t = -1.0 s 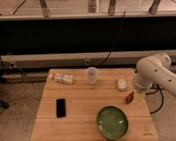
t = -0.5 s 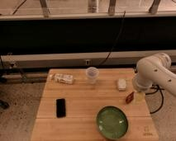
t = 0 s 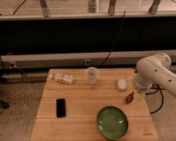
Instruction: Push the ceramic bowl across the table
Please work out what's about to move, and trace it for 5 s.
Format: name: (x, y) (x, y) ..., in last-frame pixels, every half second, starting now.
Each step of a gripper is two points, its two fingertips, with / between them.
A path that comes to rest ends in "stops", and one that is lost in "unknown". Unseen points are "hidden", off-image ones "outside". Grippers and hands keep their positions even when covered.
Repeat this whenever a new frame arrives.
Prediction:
robot's right gripper: (135, 102)/(130, 82) (135, 101)/(130, 82) (131, 106)/(126, 86) (130, 108)/(125, 88) (129, 109)/(124, 89) (129, 109)/(124, 91) (126, 104)/(125, 98) (123, 105)/(123, 103) (124, 108)/(123, 106) (125, 111)/(125, 109) (124, 113)/(124, 111)

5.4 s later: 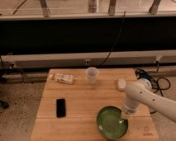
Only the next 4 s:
green ceramic bowl: (112, 123) (112, 123) (112, 123) (112, 123) (112, 122) (112, 117) (111, 115) (109, 111) (108, 108)
robot's right gripper: (122, 115)/(122, 113) (120, 116)/(120, 114) (118, 115)/(118, 114) (115, 115)/(115, 113) (111, 111)/(111, 109) (108, 106)/(108, 104) (104, 104)/(104, 102) (101, 103)/(101, 101) (97, 103)/(97, 101)

